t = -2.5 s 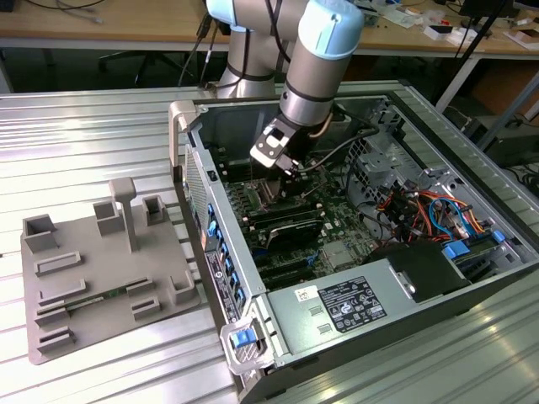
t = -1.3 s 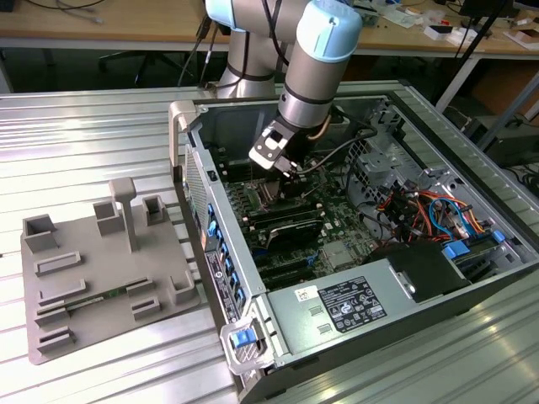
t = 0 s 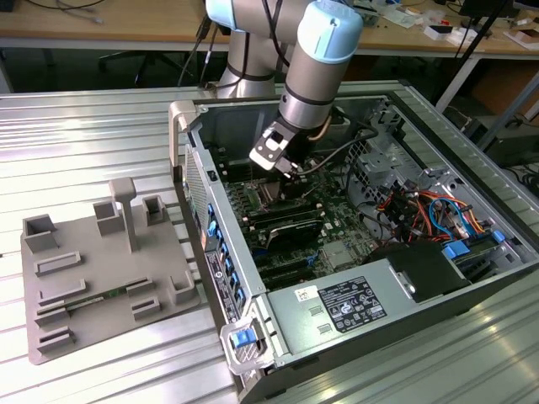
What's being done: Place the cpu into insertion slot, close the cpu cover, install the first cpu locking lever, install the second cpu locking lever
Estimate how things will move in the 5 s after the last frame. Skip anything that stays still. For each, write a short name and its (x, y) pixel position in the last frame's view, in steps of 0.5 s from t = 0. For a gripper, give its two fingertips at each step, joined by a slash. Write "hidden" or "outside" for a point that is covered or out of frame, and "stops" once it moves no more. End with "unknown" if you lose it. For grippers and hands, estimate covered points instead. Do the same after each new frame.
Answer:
gripper: (283, 199)/(274, 181) (285, 198)/(275, 181) (285, 198)/(275, 181) (286, 199)/(275, 179) (287, 199)/(275, 176) (288, 195)/(276, 172) (285, 190)/(276, 173) (282, 184)/(278, 176) (279, 177)/(279, 177) (280, 176)/(280, 175) (281, 173)/(280, 173)

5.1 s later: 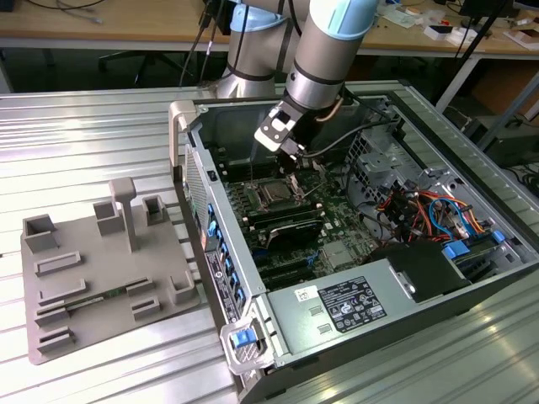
gripper: (281, 173)/(280, 173) (281, 173)/(281, 173) (281, 173)/(281, 173) (282, 173)/(282, 173) (286, 172)/(286, 172) (292, 172)/(292, 172) (294, 168)/(294, 168) (295, 166)/(295, 166) (296, 165)/(296, 165) (298, 164)/(298, 163) (300, 163)/(300, 163)

